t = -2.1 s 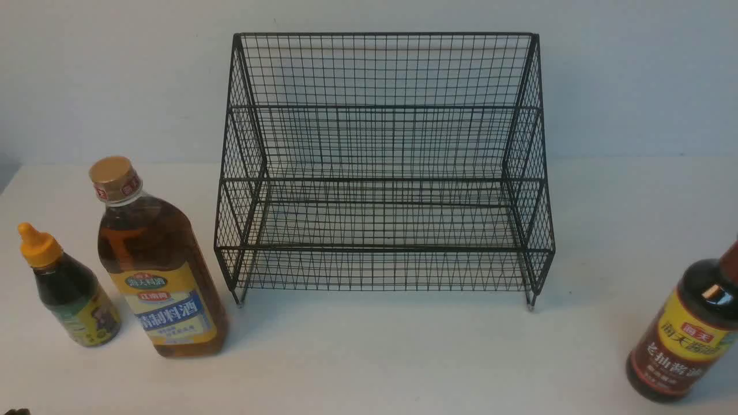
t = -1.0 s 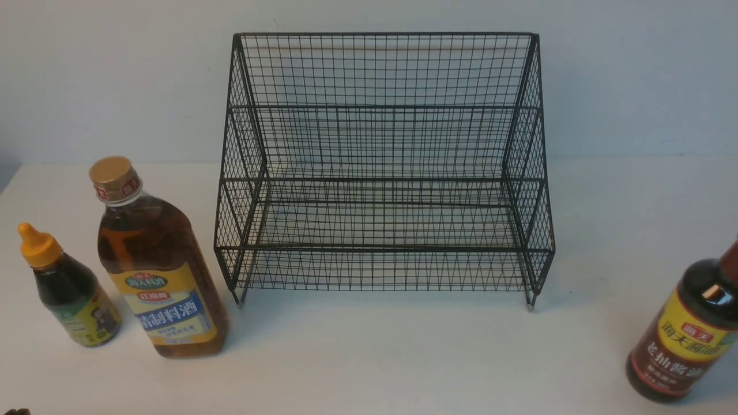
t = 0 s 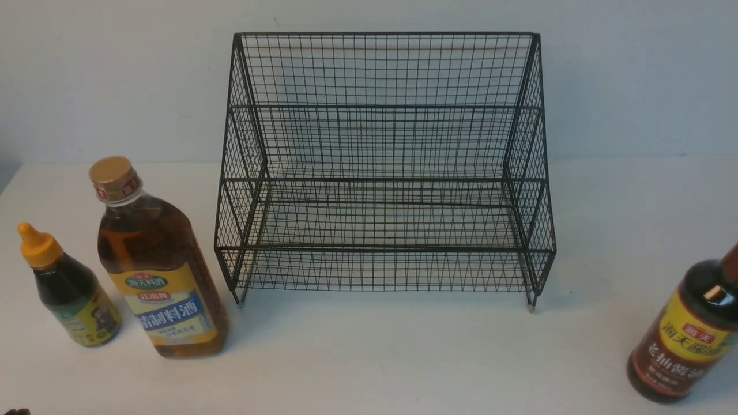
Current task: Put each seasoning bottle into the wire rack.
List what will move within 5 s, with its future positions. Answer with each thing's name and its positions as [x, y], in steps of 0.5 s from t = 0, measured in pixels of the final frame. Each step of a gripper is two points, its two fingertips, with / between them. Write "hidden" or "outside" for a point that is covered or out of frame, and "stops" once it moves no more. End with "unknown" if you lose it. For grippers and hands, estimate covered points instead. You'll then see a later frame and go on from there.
dark soy sauce bottle: [694, 323] [694, 323] [694, 323] [699, 270] [704, 217] [709, 164] [573, 90] [525, 62] [513, 102] [509, 146] [497, 149]
robot's right gripper: outside outside outside [710, 238]/outside [731, 260]/outside outside outside outside [484, 10]/[507, 2] [496, 78]/[519, 72] outside

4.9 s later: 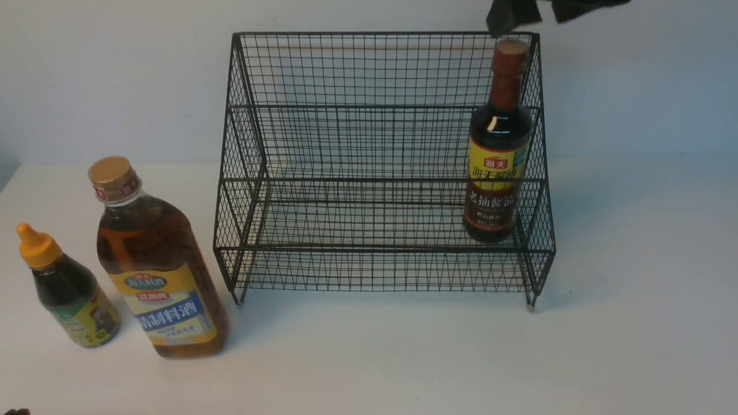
robot's right gripper: [492, 25]/[551, 13] outside outside outside outside outside outside outside stops

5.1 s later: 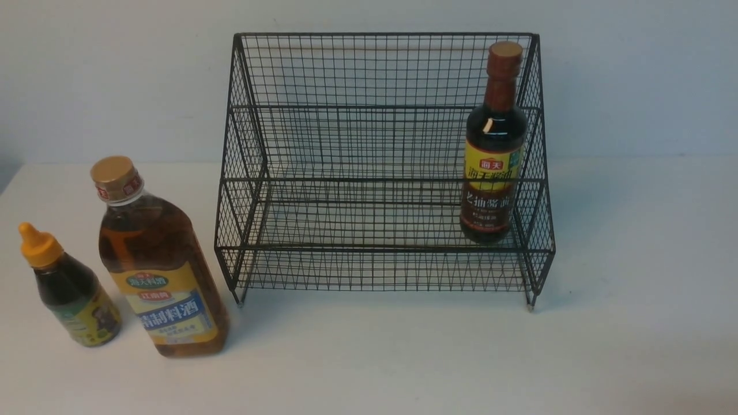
large amber cooking wine bottle: [158, 266] [158, 266] [155, 265] [143, 244] [128, 160] [211, 64] [257, 41] [281, 65] [283, 105] [275, 140] [284, 146]
robot's left gripper: outside [18, 179]/[69, 175] [62, 185]/[136, 172] [87, 178]/[124, 175] [54, 9]/[95, 11] outside outside outside outside [240, 47]/[268, 50] [250, 59]/[281, 61]

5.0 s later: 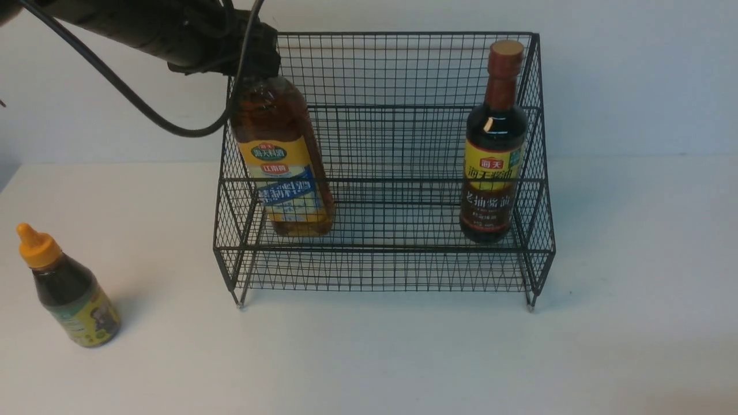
small sauce bottle with orange nozzle: [72, 292] [72, 292] [72, 292] [72, 292] [72, 292] [72, 292] [72, 292] [72, 292] [55, 293] [52, 261] [184, 145]
robot's left gripper: [249, 60]/[279, 62] outside outside outside outside outside/[61, 227] [10, 252]/[86, 250] [23, 261]/[93, 259] [40, 266]/[80, 264] outside/[44, 231] [161, 99]/[205, 97]

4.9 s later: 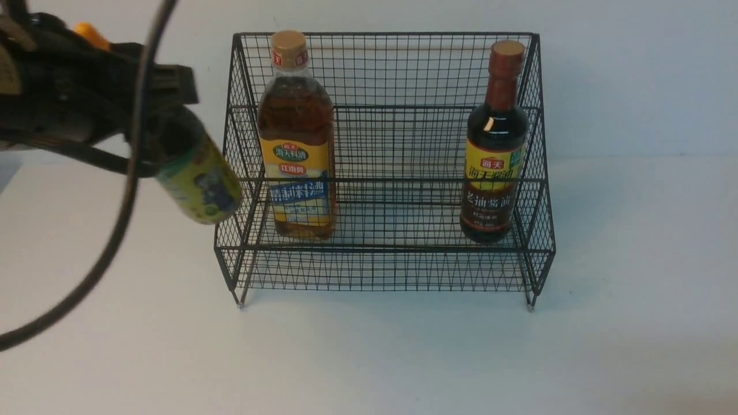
small sauce bottle with orange nozzle: [173, 141] [257, 170] [285, 174] [297, 204] [313, 219] stops
robot's left gripper: [129, 97]/[174, 94] [258, 143]/[293, 145] [275, 138]/[310, 143] [282, 140]/[319, 146] [245, 156]/[305, 163] [25, 201]/[31, 202] [9, 410]/[9, 410] outside [30, 404]/[30, 404] outside outside

